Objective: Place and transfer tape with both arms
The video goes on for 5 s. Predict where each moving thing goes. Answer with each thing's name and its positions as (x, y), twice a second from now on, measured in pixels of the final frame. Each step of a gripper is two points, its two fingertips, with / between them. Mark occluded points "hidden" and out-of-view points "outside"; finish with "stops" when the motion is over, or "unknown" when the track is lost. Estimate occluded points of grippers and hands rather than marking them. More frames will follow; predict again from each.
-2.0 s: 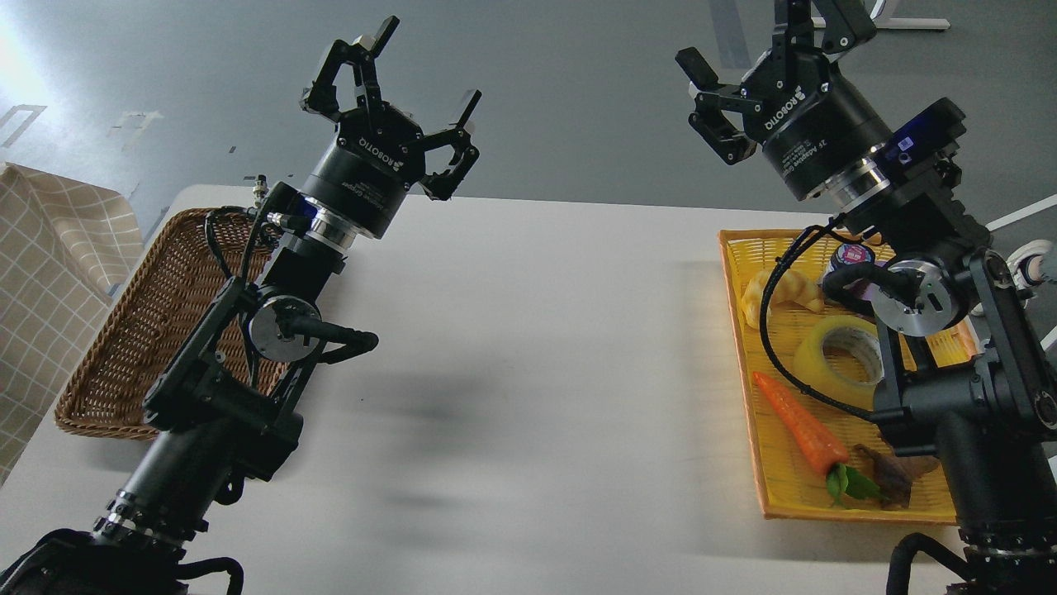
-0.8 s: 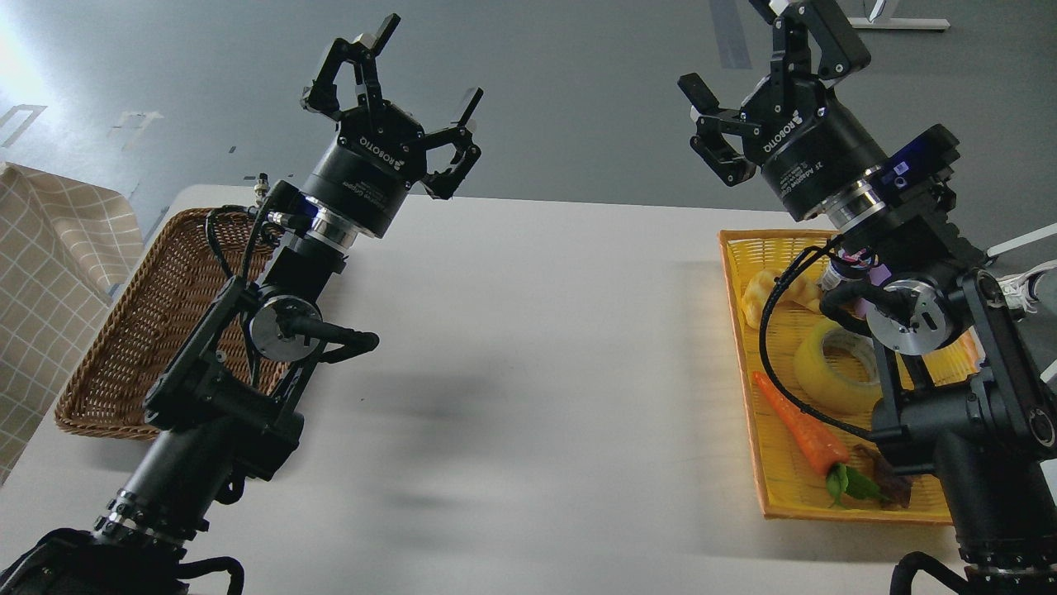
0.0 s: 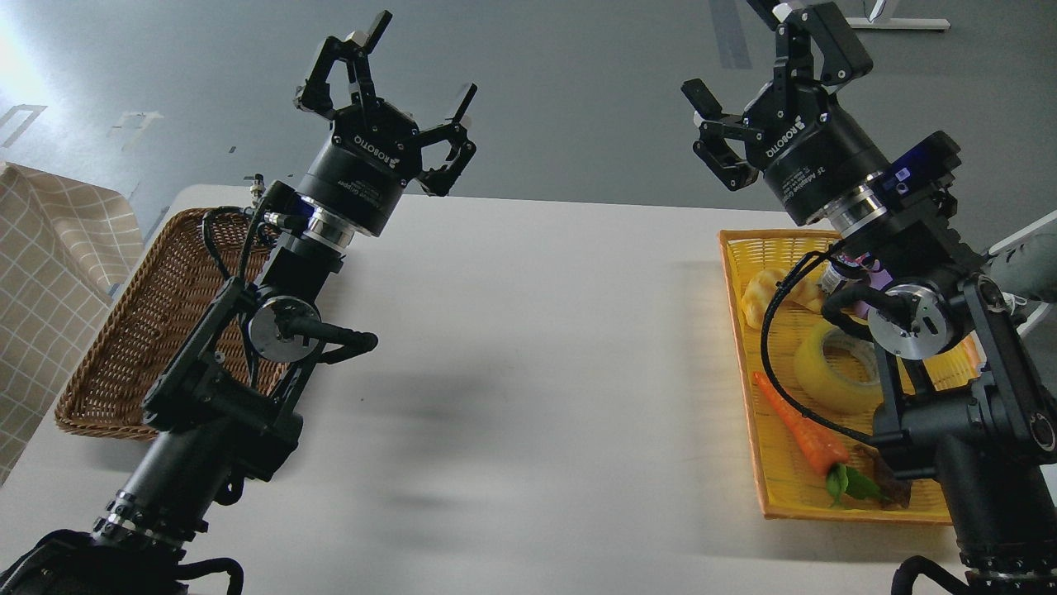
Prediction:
robot's left gripper: (384, 17)/(463, 82) (384, 16)/(464, 81) (385, 17)/(464, 82) (387, 20)/(465, 84) (389, 43)/(465, 104) (391, 42)/(468, 103) (389, 23)/(469, 86) (391, 21)/(472, 84) (389, 26)/(470, 88) (387, 27)/(468, 89) (381, 35)/(461, 95)
robot's right gripper: outside/(692, 76) outside/(691, 77) outside/(689, 80) (726, 52)/(698, 127) (831, 93)/(842, 151) (948, 107)/(971, 161) (994, 182)/(1037, 228) (964, 263)/(1033, 288) (904, 301)/(974, 315) (883, 333)/(952, 341) (866, 337)/(917, 345)

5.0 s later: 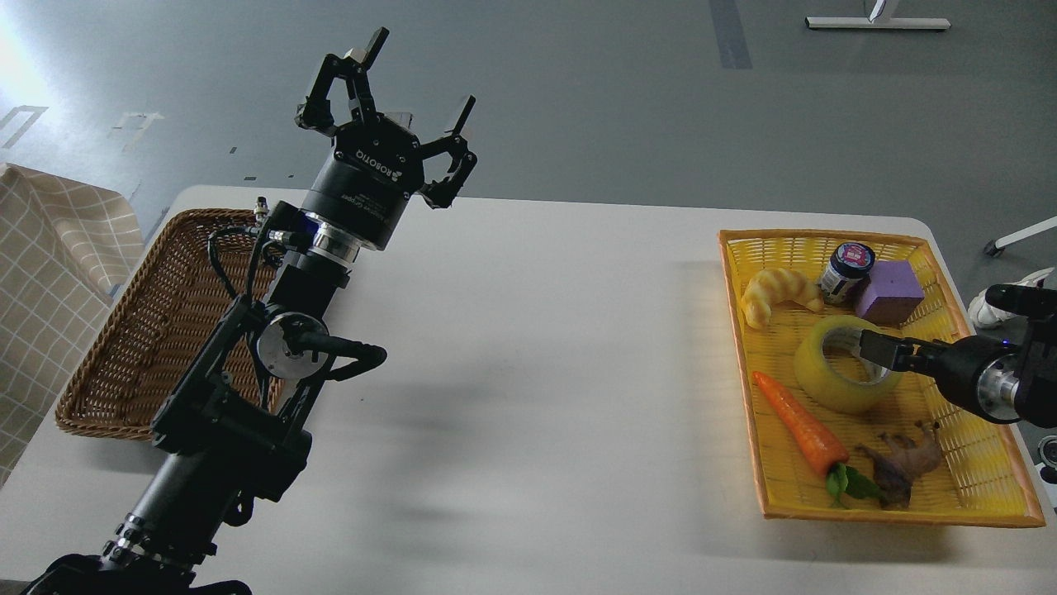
yellow tape roll: (847, 364) (847, 364) (844, 364) (844, 364) (843, 365) (840, 368) (842, 344) (854, 278) (730, 223) (588, 249) (525, 312)
robot's left gripper: (381, 35)/(461, 95) (378, 44)/(457, 104) (373, 51)/(452, 109) (375, 54)/(453, 112) (372, 58)/(450, 115) (371, 57)/(450, 114) (370, 62)/(448, 118) (372, 66)/(449, 121) (373, 65)/(451, 121) (366, 64)/(444, 119) (348, 58)/(428, 112)
robot's right gripper: (866, 337)/(917, 345) (853, 343)/(903, 350) (843, 354)/(894, 360) (857, 363)/(898, 368) (861, 363)/(892, 368) (861, 366)/(879, 368) (859, 362)/(875, 364) (879, 290)/(895, 290) (742, 200)/(757, 196) (600, 238)/(614, 233) (538, 300)/(552, 293)

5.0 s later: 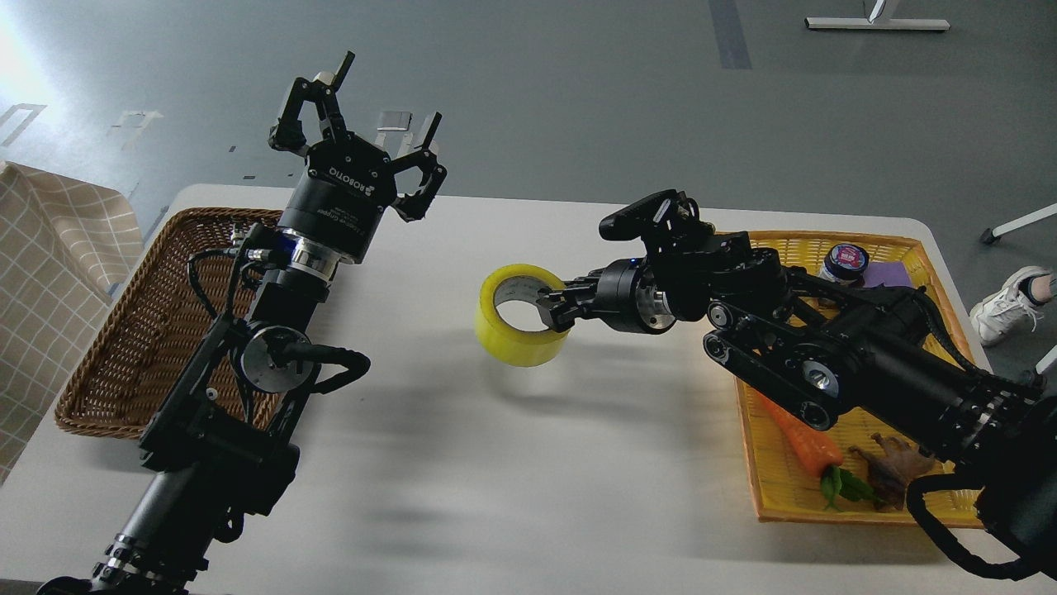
yellow tape roll: (524, 314) (517, 339) (519, 356) (522, 369) (528, 380) stops
robot's left gripper: (347, 58)/(428, 111) (337, 52)/(419, 106) (328, 50)/(411, 104) (315, 46)/(399, 100) (314, 46)/(398, 99) (304, 43)/(389, 96) (279, 39)/(363, 95) (281, 34)/(365, 92) (290, 15)/(372, 79) (266, 7)/(351, 67) (379, 0)/(398, 55)
robot's right gripper: (538, 301)/(551, 294) (532, 325)/(545, 318) (529, 343)/(544, 336) (531, 353)/(547, 345) (521, 350)/(560, 332) (510, 249)/(566, 235) (635, 99)/(678, 122) outside/(823, 18) outside/(894, 34) outside/(809, 42) outside/(785, 47)

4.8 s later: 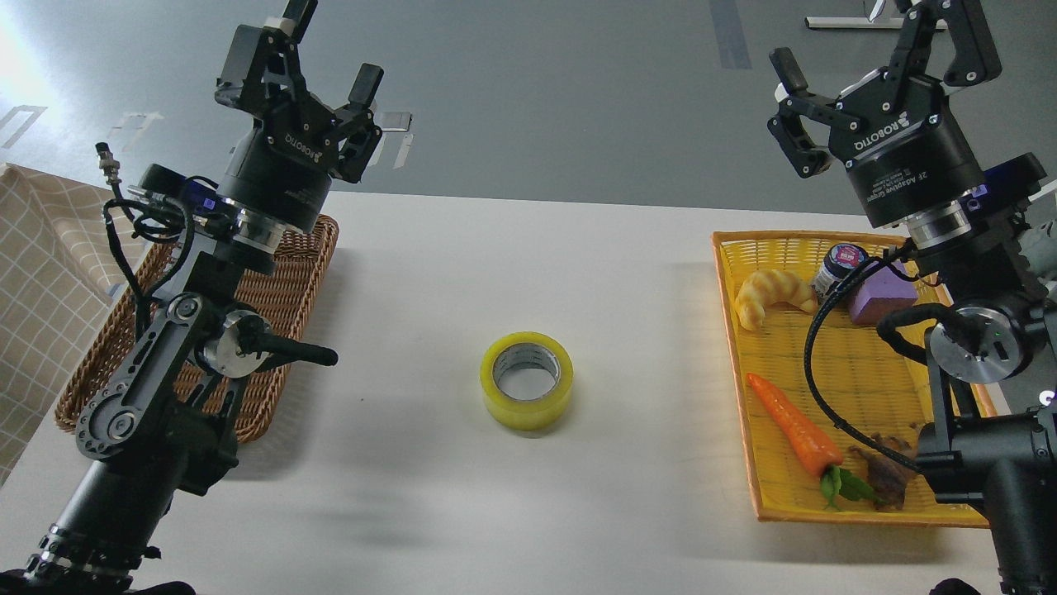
robot's left gripper: outside/(370, 64) (500, 79)/(466, 92) (535, 244)/(482, 222) (520, 304)/(468, 279) (527, 328)/(475, 310) (536, 344)/(485, 326) (534, 350)/(483, 331) (549, 346)/(498, 326) (535, 360)/(486, 336) (521, 358)/(507, 350) (514, 352)/(511, 351)
robot's right gripper: outside/(785, 45) outside/(787, 32) outside/(791, 9) outside outside outside outside outside outside outside outside

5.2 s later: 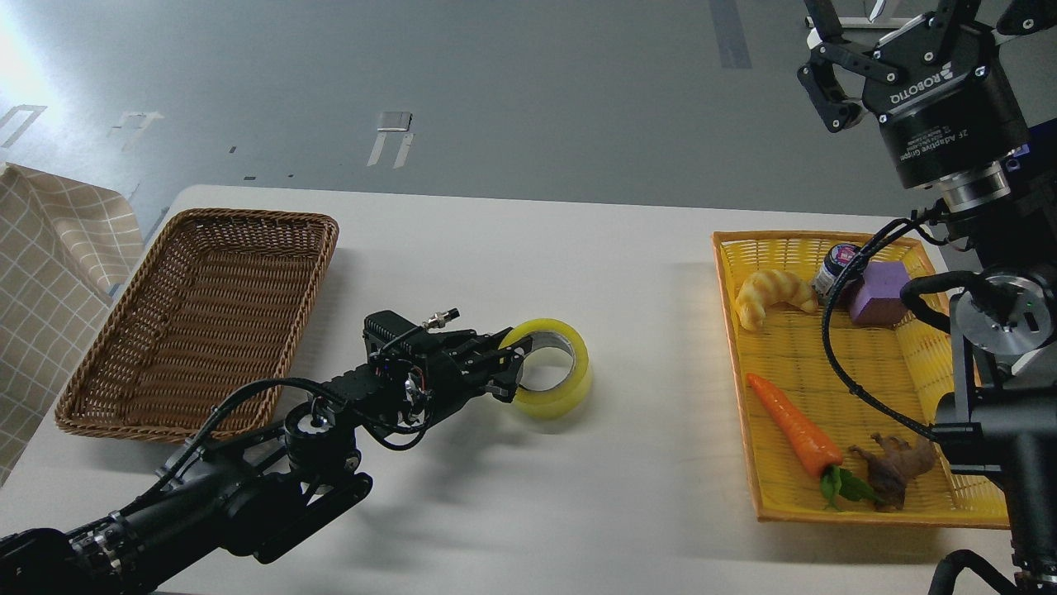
yellow tape roll: (543, 367) (522, 299) (405, 284) (288, 269) (228, 280) (221, 304) (222, 307) (231, 306) stops
robot's left gripper: (521, 342)/(519, 340) (498, 267)/(495, 266) (348, 168)/(344, 166) (253, 199)/(248, 196) (213, 258)/(206, 253) (205, 282)/(189, 272) (203, 292)/(159, 266) (195, 213)/(131, 191) outside/(174, 32) outside outside/(428, 8)
robot's right gripper: outside outside outside outside outside outside/(816, 1) outside/(815, 9) outside/(815, 8) outside outside outside

